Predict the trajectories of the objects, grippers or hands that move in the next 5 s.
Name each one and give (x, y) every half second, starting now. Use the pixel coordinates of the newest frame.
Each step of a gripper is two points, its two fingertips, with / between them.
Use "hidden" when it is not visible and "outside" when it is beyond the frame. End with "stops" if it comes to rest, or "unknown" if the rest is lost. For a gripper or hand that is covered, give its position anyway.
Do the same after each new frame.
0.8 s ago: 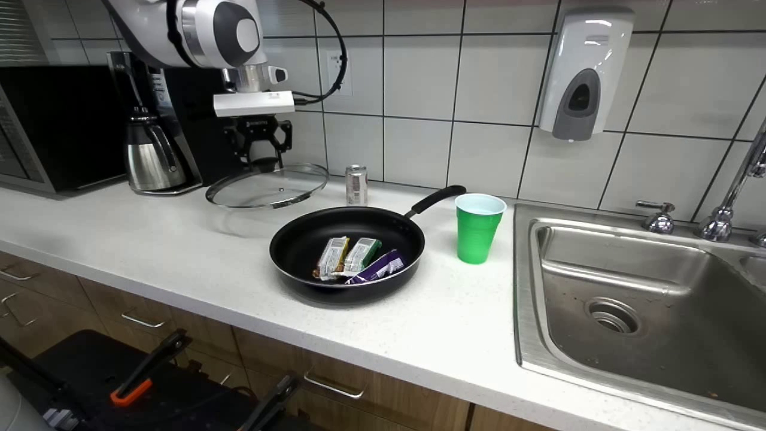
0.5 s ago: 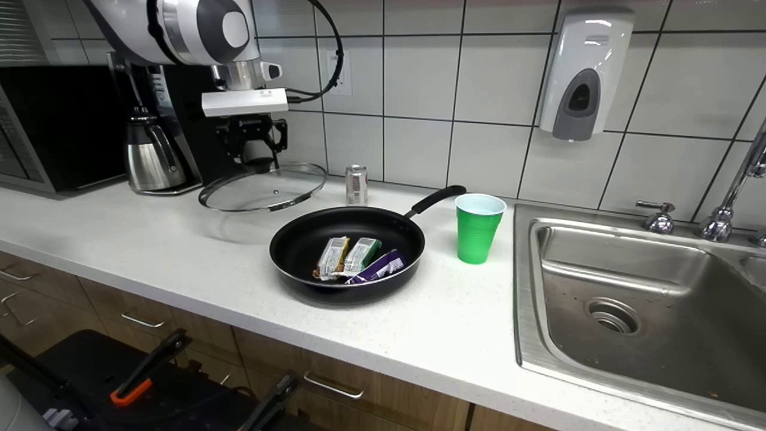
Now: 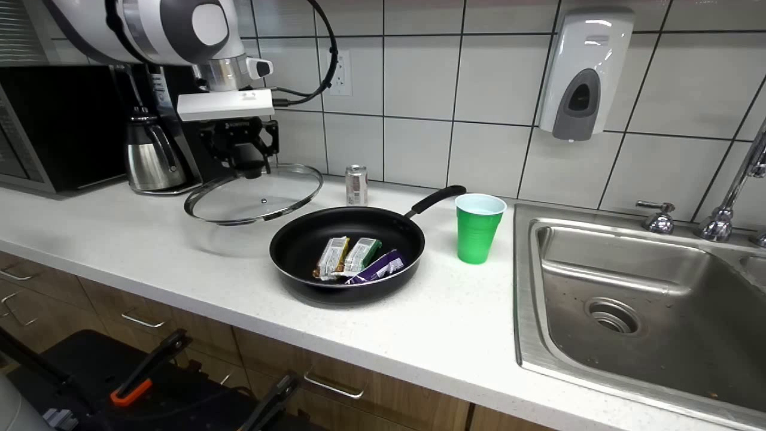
glass lid with black knob: (254, 194) (265, 200) (292, 205) (314, 210) (326, 215) (338, 221) (344, 226) (344, 232) (343, 239) (345, 240) (350, 236)
gripper: (267, 171)/(238, 175) (278, 175)/(247, 180) (306, 177)/(274, 181) (331, 184)/(298, 186) (350, 188)/(317, 190) (368, 195)/(334, 196) (357, 199)/(324, 200) (357, 210)/(324, 210) (358, 215)/(325, 215) (362, 215)/(328, 215) (366, 210)/(333, 210)

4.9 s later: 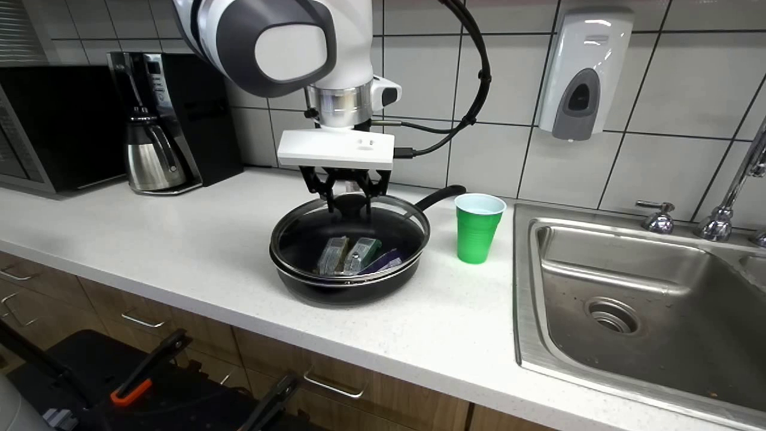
gripper: (367, 210)/(334, 211) (360, 212)/(328, 211) (360, 214)/(328, 214) (360, 214)/(328, 214) (361, 214)/(328, 214) (361, 214)/(329, 216) (370, 205)/(322, 207) (371, 197)/(323, 199) (366, 187)/(318, 187) (350, 184)/(301, 181) (342, 177)/(292, 173)

